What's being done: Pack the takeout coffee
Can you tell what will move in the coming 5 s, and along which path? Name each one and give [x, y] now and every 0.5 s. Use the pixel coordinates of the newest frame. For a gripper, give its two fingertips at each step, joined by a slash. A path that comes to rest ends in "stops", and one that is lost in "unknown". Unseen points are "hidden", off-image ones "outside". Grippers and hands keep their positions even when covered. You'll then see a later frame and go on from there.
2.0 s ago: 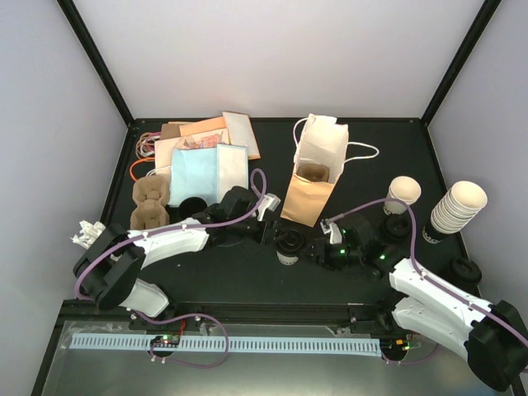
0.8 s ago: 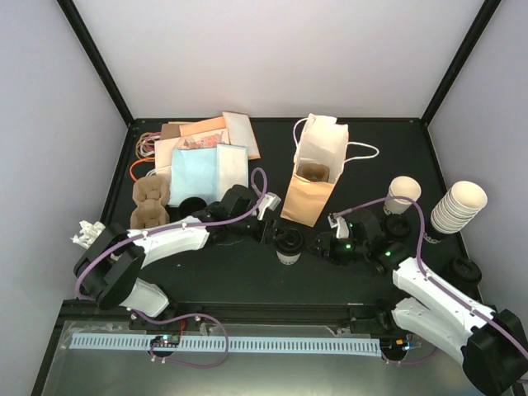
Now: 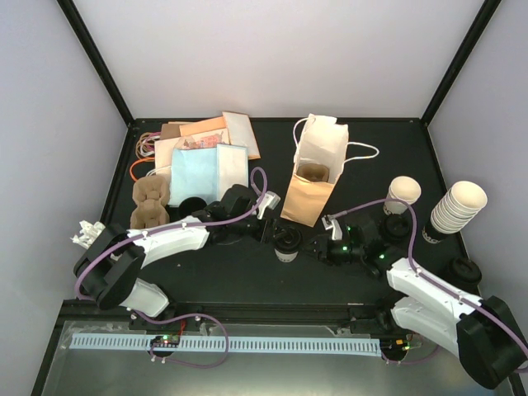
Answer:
left gripper: [285, 227]/[280, 242] [285, 224]/[280, 240] [286, 223]/[279, 237] [274, 232]/[270, 243] [269, 239]/[267, 248] [272, 238]/[270, 246] [274, 237]/[272, 246] [275, 237]/[273, 246] [275, 236]/[273, 245] [267, 231]/[265, 239] [258, 227]/[257, 233]
right gripper: [300, 243]/[301, 254] [300, 241]/[301, 252] [301, 235]/[302, 246] [301, 234]/[302, 244] [290, 233]/[294, 248] [280, 235]/[288, 252] [276, 237]/[290, 253] stops

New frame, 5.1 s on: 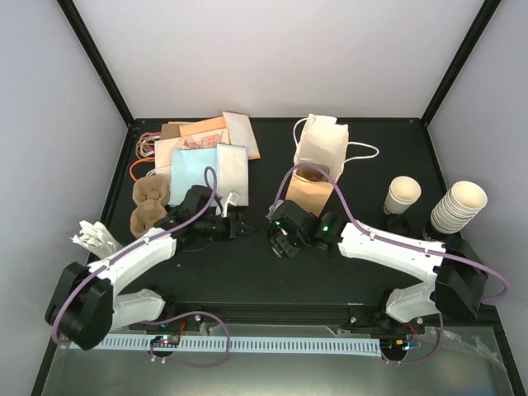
lidded coffee cup: [283, 239] [273, 246] [268, 253] [269, 255] [271, 255] [272, 255] [272, 254] [270, 250] stops
left gripper: [256, 225]/[255, 231] [245, 224]/[244, 229] [245, 236]/[244, 241] [250, 245]/[249, 250] [255, 245]/[254, 251] [256, 242]/[253, 249] [253, 238]/[250, 245] [248, 236]/[246, 243] stops
right gripper: [272, 237]/[290, 254] [262, 243]/[283, 258] [256, 250]/[281, 261] [257, 252]/[281, 262] [259, 253]/[284, 263] [260, 252]/[285, 263] [261, 249]/[283, 263] [260, 247]/[279, 262] [258, 246]/[276, 262] [258, 244]/[277, 259] [272, 222]/[285, 239]

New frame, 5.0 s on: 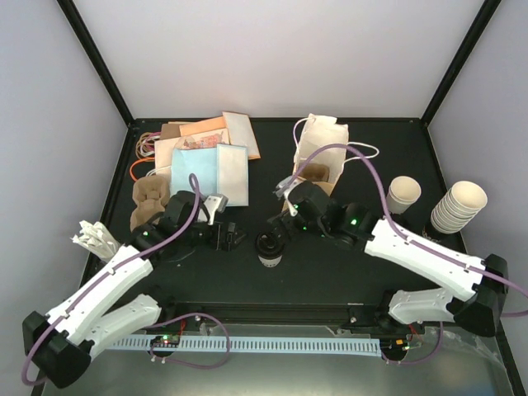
left gripper: [246, 233]/[243, 243] [271, 239]/[261, 252] [278, 241]/[263, 255] [281, 243]/[262, 255] stops
right gripper: [269, 224]/[282, 242] [291, 235]/[293, 253] [295, 245]/[295, 259] [296, 248]/[295, 260] [296, 248]/[294, 260] [295, 248]/[294, 259] [292, 245]/[291, 257] [290, 244]/[287, 257] [291, 245]/[288, 257] [293, 247]/[291, 259] [301, 235]/[299, 248]

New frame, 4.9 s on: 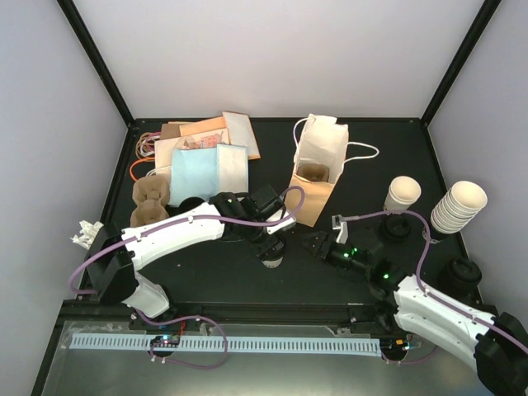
left gripper: [283, 245]/[262, 257] [284, 247]/[263, 259] [284, 247]/[263, 259] [285, 247]/[263, 259] [285, 245]/[262, 250] [285, 244]/[261, 246] [284, 247]/[261, 246] [285, 247]/[261, 246] [285, 248]/[261, 246] [281, 241]/[262, 244] [267, 216]/[259, 237]
right gripper: [304, 235]/[301, 247] [290, 237]/[290, 250] [289, 238]/[288, 251] [292, 239]/[291, 252] [298, 247]/[297, 258] [296, 255]/[295, 265] [291, 250]/[290, 262] [288, 246]/[287, 259] [288, 244]/[287, 258] [290, 239]/[289, 254] [294, 233]/[299, 249]

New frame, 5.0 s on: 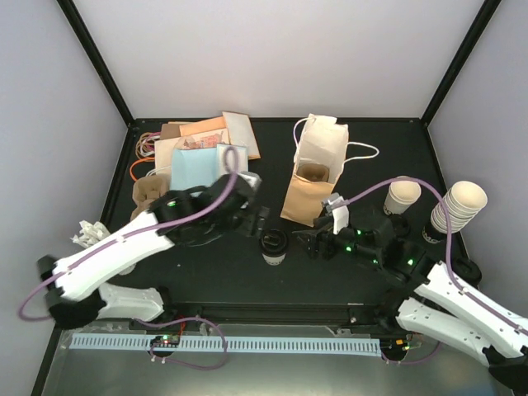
lidded coffee cup: [274, 246] [274, 246] [274, 246] [274, 246] [274, 246] [274, 247] [274, 247] [274, 248] [274, 245] [274, 226] [283, 184]
left gripper: [266, 215]/[259, 237] [227, 206]/[221, 229] [221, 214]/[217, 235] [220, 216]/[216, 237] [220, 216]/[216, 237] [220, 216]/[216, 237] [220, 216]/[216, 237] [220, 216]/[216, 237] [220, 216]/[216, 237] [221, 210]/[215, 233] [230, 195]/[222, 219]
right gripper: [295, 233]/[299, 249] [266, 233]/[281, 248] [261, 241]/[283, 252] [261, 243]/[284, 252] [261, 243]/[285, 250] [262, 243]/[285, 252] [262, 244]/[285, 252] [262, 245]/[286, 252] [261, 243]/[285, 250] [265, 221]/[284, 235] [285, 172]/[290, 200]

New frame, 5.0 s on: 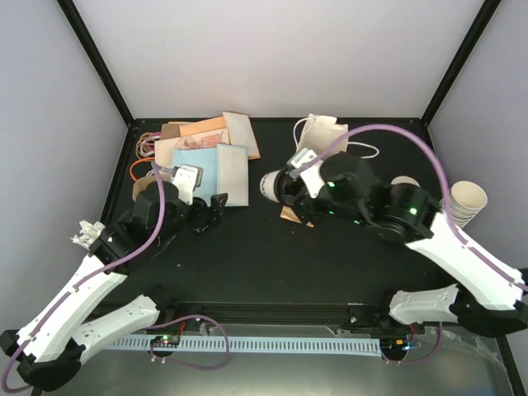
lidded coffee cup: [280, 186] [336, 153] [372, 155] [367, 166] [345, 182] [322, 198] [305, 209] [304, 228] [302, 231] [300, 226] [303, 233]
brown paper bag with white handles: [315, 171] [315, 171] [315, 171] [310, 179] [297, 198] [285, 217] [280, 219] [289, 219] [294, 228] [294, 229] [300, 229]
brown pulp cup carrier: hidden [311, 181] [311, 181] [306, 190] [295, 209] [285, 227] [277, 231] [282, 222] [286, 225] [286, 227] [289, 224]
left gripper: [227, 196]/[219, 221] [281, 172]/[272, 193] [315, 157]/[308, 173] [301, 168]/[295, 180] [285, 185]/[277, 198] [269, 202]/[258, 215] [262, 207]/[250, 220] [266, 218]/[258, 227] [270, 229]/[265, 235] [274, 224]/[268, 231] [283, 216]/[278, 224]
right gripper: [280, 174]/[286, 202] [344, 146]/[336, 175] [386, 147]/[369, 176] [380, 156]/[365, 186] [355, 169]/[347, 200] [329, 182]/[328, 214] [309, 195]/[311, 225] [307, 214]/[308, 242] [306, 218]/[306, 245] [304, 214]/[302, 240] [308, 223]/[303, 247]

